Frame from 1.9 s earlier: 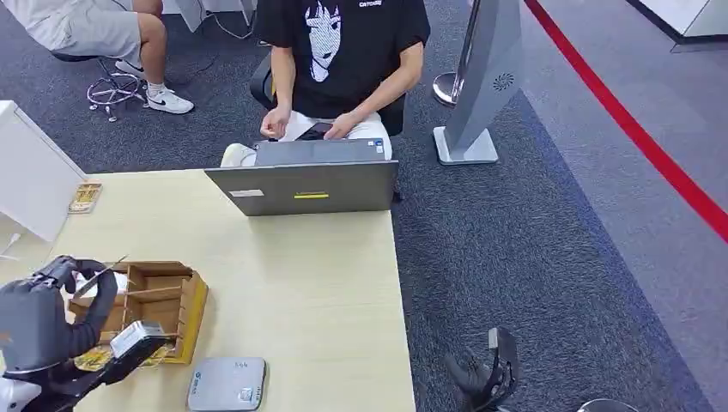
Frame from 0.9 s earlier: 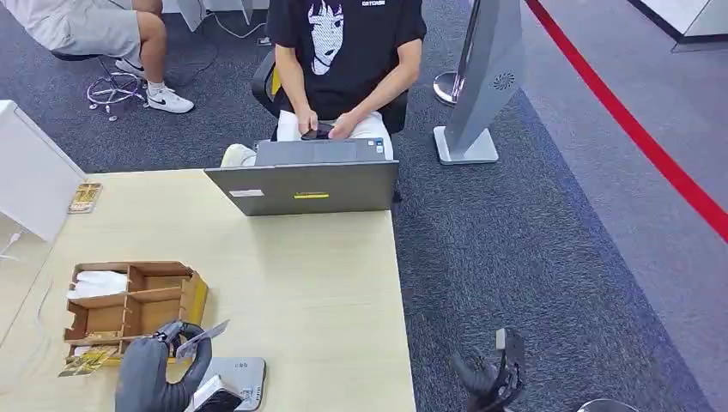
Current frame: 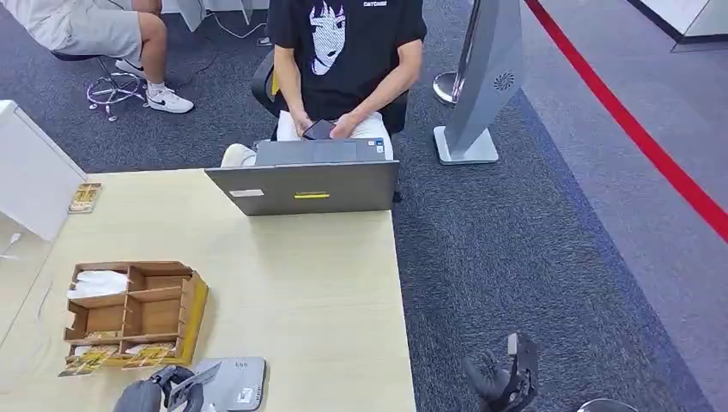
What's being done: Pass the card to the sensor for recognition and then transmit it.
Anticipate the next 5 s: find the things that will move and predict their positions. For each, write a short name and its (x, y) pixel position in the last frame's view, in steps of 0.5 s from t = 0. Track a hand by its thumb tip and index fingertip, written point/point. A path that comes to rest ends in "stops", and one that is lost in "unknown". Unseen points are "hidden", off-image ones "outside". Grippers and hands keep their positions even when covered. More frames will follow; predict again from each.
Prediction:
white ID card: (195, 381) (209, 389) (221, 393) (237, 351) (185, 298) (134, 245) (124, 211) (155, 203) (115, 194) (105, 202) (105, 204)
black smartphone: (321, 131) (318, 131) (221, 157) (225, 187) stops
left robot hand: (191, 381)/(182, 374) (204, 388)/(196, 380) (216, 390)/(208, 382) (234, 343)/(225, 338) (184, 292)/(174, 288) (135, 242)/(124, 237) (116, 223)/(90, 198) (144, 258)/(95, 191) (162, 315)/(140, 242) (165, 357)/(153, 282) (182, 378)/(176, 303)
right robot hand: (468, 362)/(485, 353) (466, 360)/(483, 352) (463, 357)/(479, 349) (457, 352)/(474, 344) (452, 353)/(469, 345) (447, 353)/(464, 345) (443, 354)/(460, 346) (443, 355)/(460, 347) (448, 360)/(465, 351) stops
human hand on the left: (311, 126)/(305, 135) (313, 120)/(304, 126) (233, 134)/(223, 134) (239, 159)/(225, 164) (198, 160)/(184, 175) (157, 160)/(143, 187) (147, 167)/(136, 192) (167, 178)/(162, 187) (138, 168)/(120, 183) (132, 176)/(116, 194) (112, 186)/(92, 197)
human hand on the right: (332, 130)/(333, 138) (328, 124)/(332, 137) (333, 127)/(336, 138) (332, 133)/(338, 139) (331, 134)/(337, 139) (330, 134)/(336, 139) (326, 134)/(334, 139) (321, 133)/(329, 139) stops

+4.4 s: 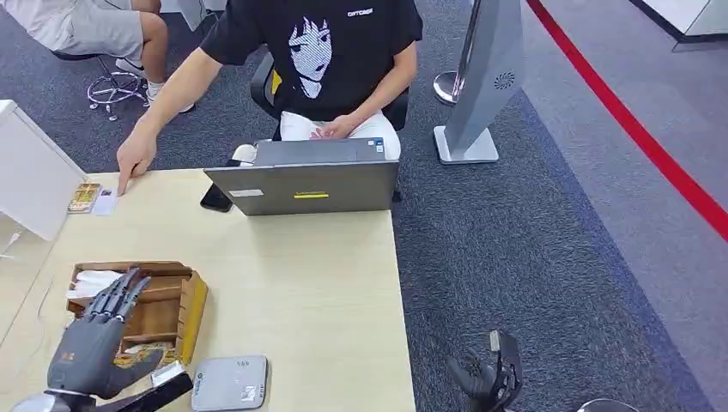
wooden organizer box: (135, 314) (135, 314) (135, 314) (136, 314) (142, 315) (151, 319) stops
left robot hand: (162, 353)/(149, 278) (179, 374)/(171, 299) (188, 390)/(184, 315) (131, 402)/(129, 325) (92, 410)/(88, 332) (91, 404)/(78, 328) (82, 393)/(72, 319) (81, 383)/(75, 306) (102, 380)/(96, 308) (109, 383)/(105, 311) (111, 386)/(109, 313)
human hand on the left: (136, 174)/(121, 193) (116, 184)/(97, 196) (110, 195)/(95, 201) (156, 233)/(132, 239) (186, 259)/(153, 265) (187, 258)/(157, 265) (178, 251)/(156, 261) (176, 250)/(167, 255) (175, 254)/(170, 259) (174, 259)/(162, 263) (172, 264)/(150, 267)

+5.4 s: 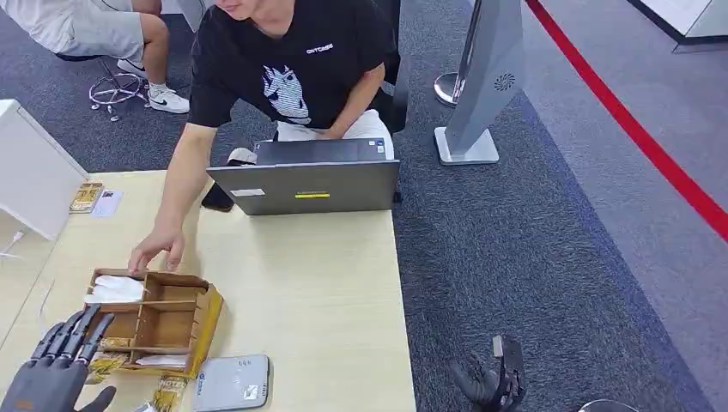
yellow hotel card: (99, 368) (99, 368) (99, 368) (99, 368) (99, 368) (99, 367) (99, 365) (99, 364) (95, 362) (77, 345) (52, 318)
left robot hand: (113, 389)/(113, 315) (110, 390)/(108, 316) (107, 390)/(104, 316) (98, 390)/(93, 315) (90, 389)/(82, 314) (84, 384)/(76, 322) (81, 377)/(77, 336) (78, 370)/(78, 350) (75, 366)/(77, 355) outside outside
human hand on the left: (171, 269)/(141, 270) (171, 269)/(141, 270) (171, 269)/(141, 270) (171, 269)/(141, 270) (171, 269)/(140, 270) (171, 269)/(140, 270) (171, 269)/(140, 270) (171, 269)/(140, 270) (171, 269)/(140, 270) (139, 267)/(113, 267) (85, 265)/(67, 262)

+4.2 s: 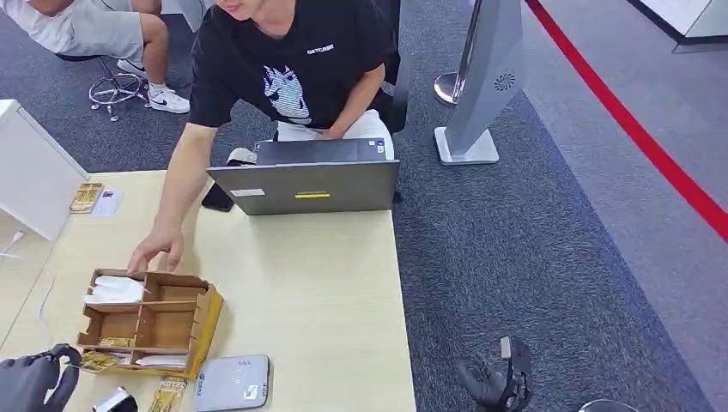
yellow hotel card: (92, 362) (67, 334) (41, 307) (16, 279) (127, 275) (109, 237) (90, 199) (85, 195) (80, 190) (96, 237) (132, 337)
wooden organizer box: (150, 323) (150, 323) (150, 323) (150, 323) (150, 323) (152, 315) (155, 306) stops
human hand on the left: (171, 269)/(140, 270) (117, 266)/(94, 265) (64, 264)/(49, 261) (10, 262)/(3, 256) (127, 264)/(113, 277) (116, 228)/(96, 237) (105, 191)/(80, 197) (95, 186)/(75, 195) (85, 182)/(71, 193) (92, 227)/(80, 238) (119, 324)/(104, 330)

